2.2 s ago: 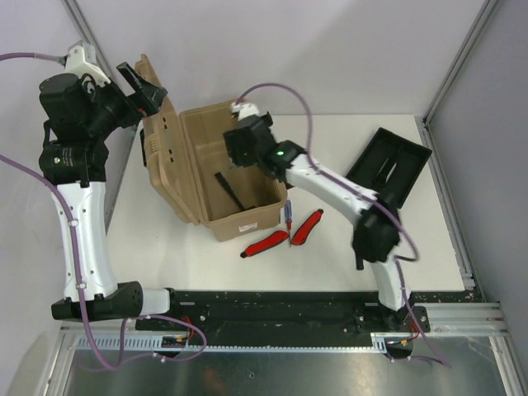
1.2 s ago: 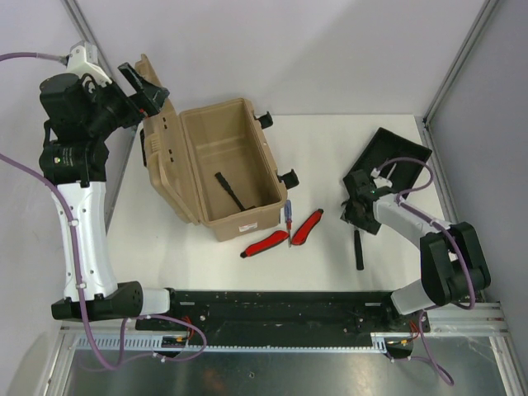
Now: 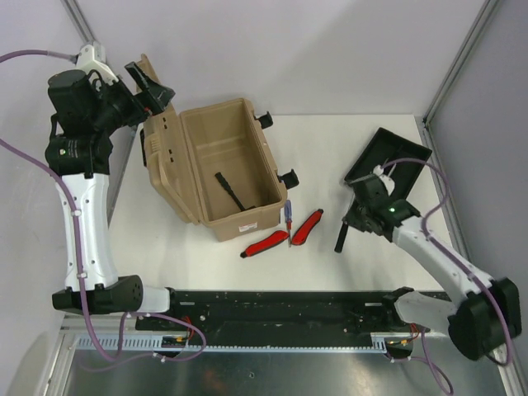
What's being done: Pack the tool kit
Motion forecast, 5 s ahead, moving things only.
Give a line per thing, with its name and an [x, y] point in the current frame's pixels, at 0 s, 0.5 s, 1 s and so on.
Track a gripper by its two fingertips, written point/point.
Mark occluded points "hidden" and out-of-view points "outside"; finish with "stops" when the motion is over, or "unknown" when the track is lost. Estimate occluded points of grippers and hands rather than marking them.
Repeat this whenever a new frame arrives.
claw hammer with black handle: [349, 215] [301, 171] [257, 160] [243, 174] [242, 183] stops
black tool tray: [389, 167] [389, 167] [389, 167] [389, 167] [389, 167] [389, 167] [389, 167] [389, 167] [389, 167] [359, 134] [324, 108]
robot's left gripper: [144, 102]/[171, 90] [148, 102]/[175, 92] [137, 106]/[166, 95] [140, 113]/[169, 102] [141, 113]/[169, 102] [139, 113]/[168, 102] [139, 114]/[168, 104] stops
robot's right gripper: [348, 221]/[348, 221] [308, 175]/[309, 175] [249, 155]/[250, 155] [243, 186]/[243, 186] [244, 187]/[257, 185] [247, 135]/[268, 134] [347, 137]/[374, 147] [378, 159]/[395, 168] [383, 172]/[393, 178] [381, 167]/[387, 170] [319, 111]/[326, 113]

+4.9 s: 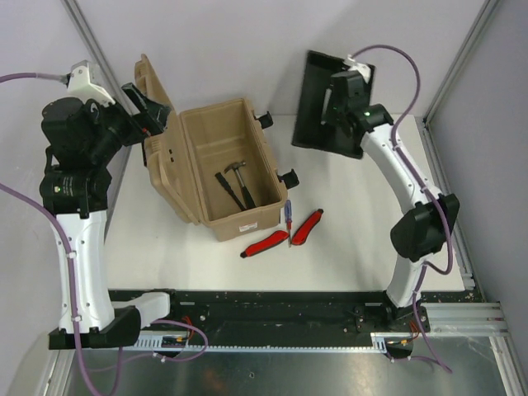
black tool tray: [333, 105] [251, 133] [235, 158] [233, 166] [235, 172] stops
robot's left gripper: [136, 116]/[166, 106] [134, 116]/[164, 106] [128, 118]/[159, 106] [126, 120]/[157, 108] [125, 120]/[157, 108] [125, 121]/[157, 109] [122, 121]/[154, 108] [120, 122]/[152, 108] [126, 121]/[157, 108] stops
robot's right gripper: [330, 114]/[338, 116] [252, 140]/[260, 139] [236, 162]/[244, 160] [230, 176]/[237, 174] [234, 178]/[241, 176] [234, 178]/[241, 176] [228, 178]/[249, 173] [253, 146]/[278, 145] [308, 194]/[328, 199] [301, 216]/[321, 222] [308, 222]/[315, 224]

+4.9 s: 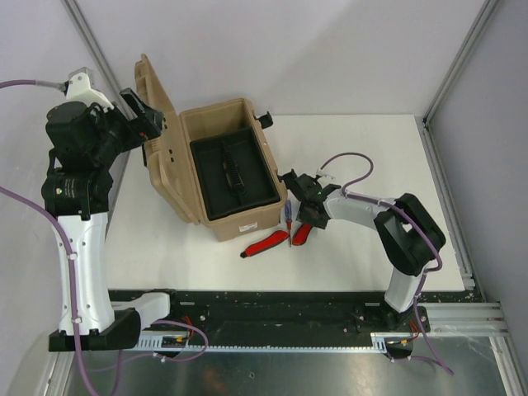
red utility knife: [307, 227] [316, 225] [308, 158] [255, 166] [249, 179] [251, 179] [251, 179] [251, 179] [251, 178] [250, 174] [250, 172]
robot's right gripper: [305, 221]/[317, 225] [317, 218]/[322, 220] [308, 151]/[316, 153] [245, 158]/[253, 156] [244, 171]/[251, 169] [240, 165]/[257, 162] [238, 226]/[250, 209] [255, 263]/[261, 248] [255, 256]/[259, 241] [257, 249]/[261, 237] [263, 243]/[264, 241]

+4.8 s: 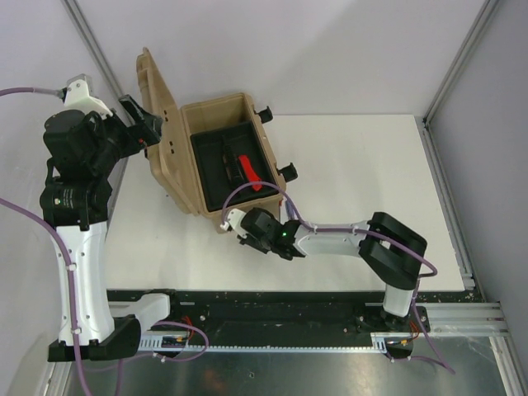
red utility knife: [265, 243] [266, 243] [266, 243] [266, 243] [265, 245] [263, 248] [262, 250] [270, 253] [272, 230] [262, 181] hidden
robot's left gripper: [126, 129]/[158, 117] [126, 129]/[158, 117] [126, 130]/[158, 118] [126, 130]/[158, 118] [126, 130]/[157, 119] [126, 130]/[158, 119] [128, 132]/[160, 120] [128, 132]/[160, 120] [131, 131]/[162, 121] [131, 131]/[163, 121] [138, 123]/[170, 117]
robot's right gripper: [257, 240]/[259, 236] [262, 248]/[270, 231] [264, 248]/[274, 229] [265, 252]/[276, 234] [267, 251]/[280, 234] [264, 260]/[275, 245] [261, 261]/[275, 245] [269, 261]/[275, 253] [269, 244]/[276, 236] [262, 179]/[271, 174] [244, 161]/[253, 158]

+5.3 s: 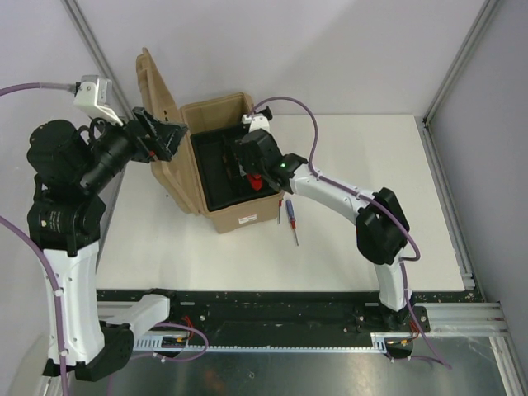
blue and red screwdriver: [292, 220] [292, 220] [292, 220] [292, 220] [292, 220] [294, 220] [294, 213] hidden [217, 165] [216, 171] [216, 177]
robot's left gripper: [153, 122]/[184, 124] [179, 124]/[208, 130] [275, 170]/[302, 174] [294, 205]/[317, 213] [288, 218]/[310, 224] [294, 217]/[299, 217] [292, 218]/[296, 219] [282, 161]/[287, 162] [212, 152]/[217, 151] [207, 169]/[211, 168] [200, 164]/[223, 160]
robot's right gripper: [245, 163]/[261, 159] [265, 143]/[289, 141] [330, 173]/[350, 177] [358, 189]/[377, 197] [362, 193]/[379, 202] [361, 194]/[378, 203] [361, 192]/[377, 201] [358, 190]/[373, 199] [357, 189]/[371, 198] [352, 189]/[366, 198] [349, 189]/[363, 198]

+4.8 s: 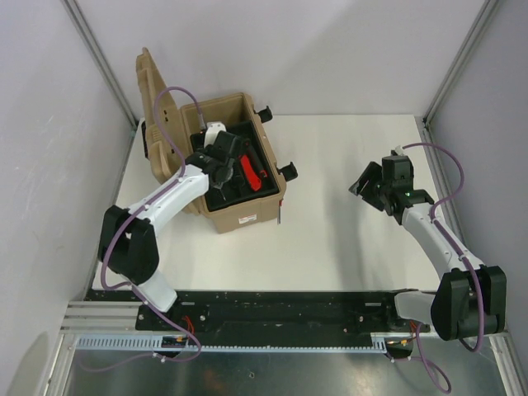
tan toolbox with hinged lid: [213, 153] [213, 153] [213, 153] [211, 152] [207, 149] [194, 142] stops
black tool tray: [234, 166] [234, 166] [234, 166] [232, 164] [229, 162] [216, 155] stops
red utility knife: [250, 172] [250, 172] [250, 172] [248, 170] [244, 168] [232, 161] stops
red utility knife: [257, 161] [257, 161] [257, 161] [255, 160] [251, 158] [238, 150] stops
blue and red screwdriver: [215, 177] [218, 176] [219, 175] [217, 174] [215, 172] [202, 163] [200, 164] [202, 163] [202, 163] [202, 163] hidden
blue and red screwdriver: [280, 201] [280, 201] [280, 201] [280, 201] [280, 201] [280, 201] [280, 201] hidden hidden [267, 122] [204, 122]
robot's left gripper: [205, 172]/[215, 170] [208, 149]/[236, 148] [281, 172]/[301, 182] [300, 204]/[308, 210] [283, 197]/[291, 201] [269, 192]/[281, 196] [269, 206]/[284, 210] [276, 213]/[281, 214] [281, 207]/[281, 207] [257, 143]/[257, 143] [204, 152]/[204, 152]
robot's right gripper: [351, 189]/[365, 198] [346, 190]/[361, 199] [341, 193]/[356, 201] [357, 196]/[371, 205] [359, 197]/[373, 206] stops

